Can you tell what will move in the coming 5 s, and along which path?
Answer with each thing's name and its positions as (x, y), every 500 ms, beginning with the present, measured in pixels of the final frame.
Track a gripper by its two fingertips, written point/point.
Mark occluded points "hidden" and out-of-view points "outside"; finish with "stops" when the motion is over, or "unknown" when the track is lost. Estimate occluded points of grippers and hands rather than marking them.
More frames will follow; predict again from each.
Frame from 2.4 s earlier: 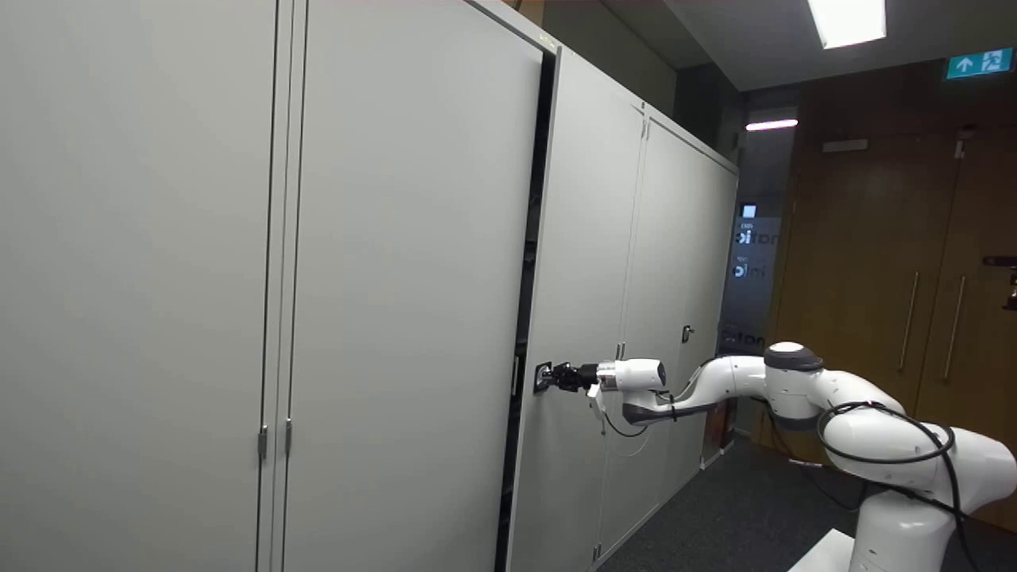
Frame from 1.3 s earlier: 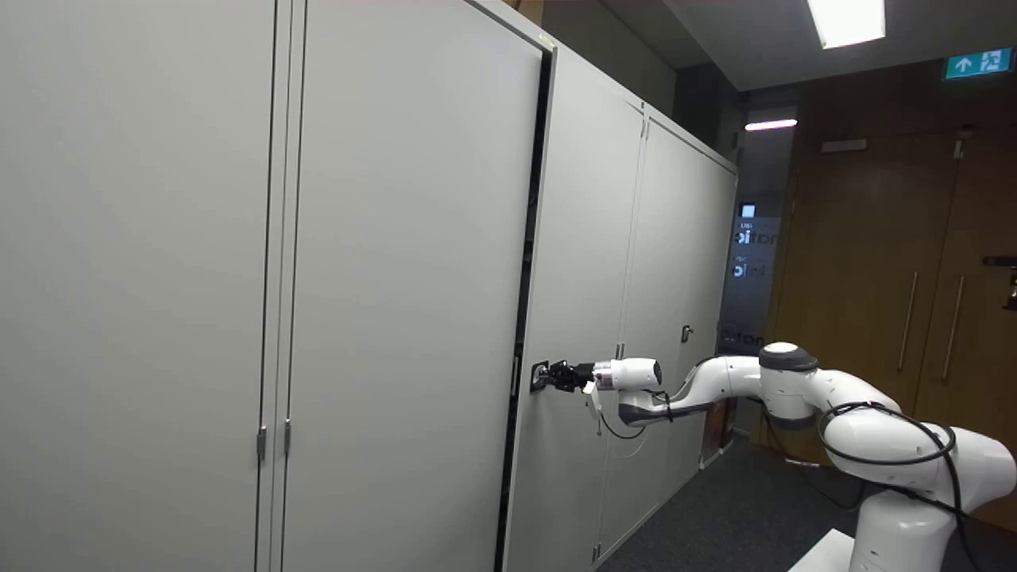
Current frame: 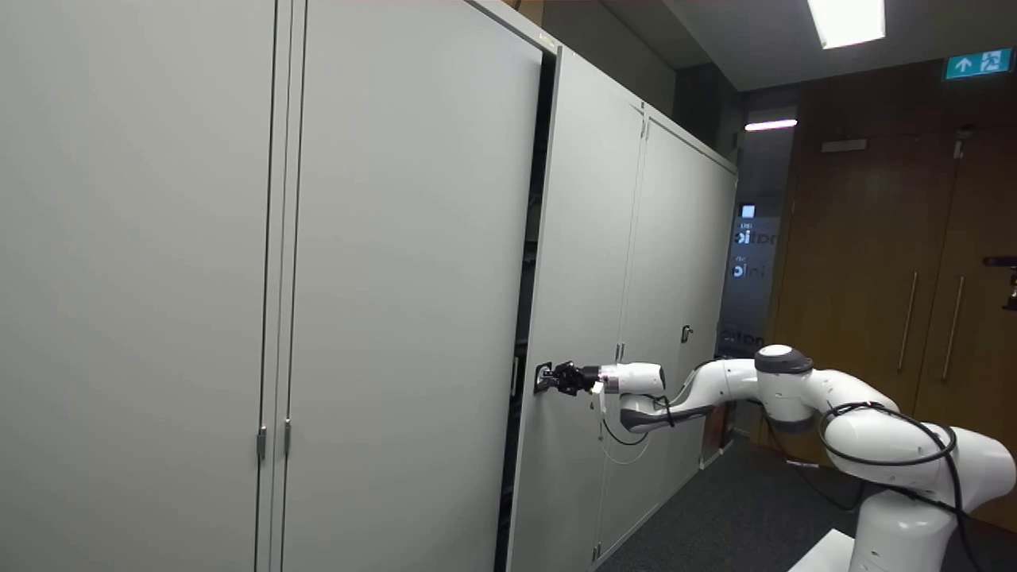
gripper: (542, 382)/(541, 376) (544, 383)/(543, 376) (546, 383)/(545, 377) (550, 385)/(549, 378) (555, 386)/(554, 379) (557, 386)/(556, 379) stops

